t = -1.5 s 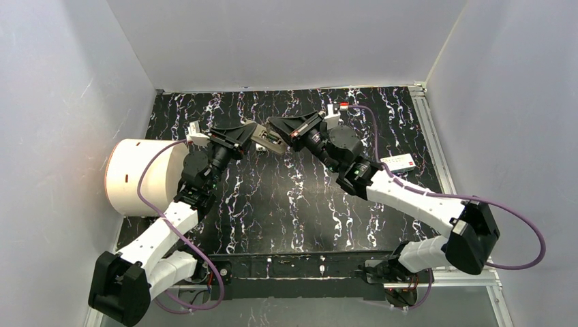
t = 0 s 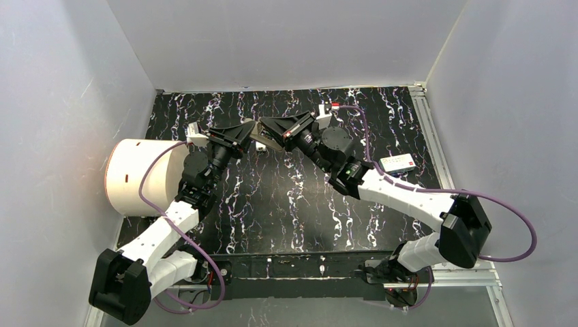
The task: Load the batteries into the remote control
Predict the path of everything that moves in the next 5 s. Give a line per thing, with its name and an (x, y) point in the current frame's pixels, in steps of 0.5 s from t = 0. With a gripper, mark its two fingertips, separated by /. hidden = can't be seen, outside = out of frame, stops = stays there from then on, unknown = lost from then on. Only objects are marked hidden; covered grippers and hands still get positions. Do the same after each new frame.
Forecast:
white remote control: (267, 137) (267, 137) (266, 136) (266, 136) (266, 136) (267, 139) (268, 145) (269, 146) (270, 148) (274, 153) (275, 156)
robot's left gripper: (254, 124)/(253, 121) (254, 124)/(253, 121) (254, 124)/(253, 121) (254, 123)/(253, 121) (253, 123)/(252, 120) (253, 126)/(252, 123) (256, 132)/(255, 129) (254, 132)/(254, 129) (262, 136)/(261, 133) (268, 141)/(267, 138) (270, 143)/(269, 140)
robot's right gripper: (261, 119)/(261, 119) (267, 123)/(267, 124) (270, 126)/(270, 128) (274, 129)/(274, 131) (278, 129)/(278, 132) (278, 134)/(280, 141) (280, 143)/(283, 148) (284, 136)/(291, 149) (281, 151)/(290, 162) (279, 150)/(283, 161) (278, 157)/(280, 162)

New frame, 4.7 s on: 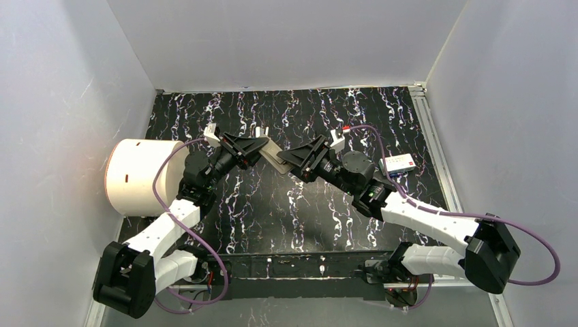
white remote control: (275, 155) (275, 157) (279, 161) (286, 158) (293, 153) (299, 150) hidden hidden (307, 152) stops
robot's left gripper: (269, 142)/(268, 139) (270, 143)/(269, 140) (275, 144)/(275, 142) (281, 155)/(281, 154) (276, 159)/(280, 155) (234, 169)/(255, 163) (234, 181)/(255, 177) (228, 177)/(252, 177) (222, 169)/(247, 170) (193, 165)/(221, 166) (176, 172)/(205, 170)
robot's right gripper: (278, 153)/(282, 162) (279, 158)/(280, 162) (277, 159)/(283, 167) (274, 179)/(277, 178) (274, 178)/(276, 178) (301, 157)/(307, 156) (311, 155)/(315, 153) (310, 155)/(316, 151) (301, 157)/(317, 149) (347, 120)/(373, 119) (403, 121)/(438, 126)

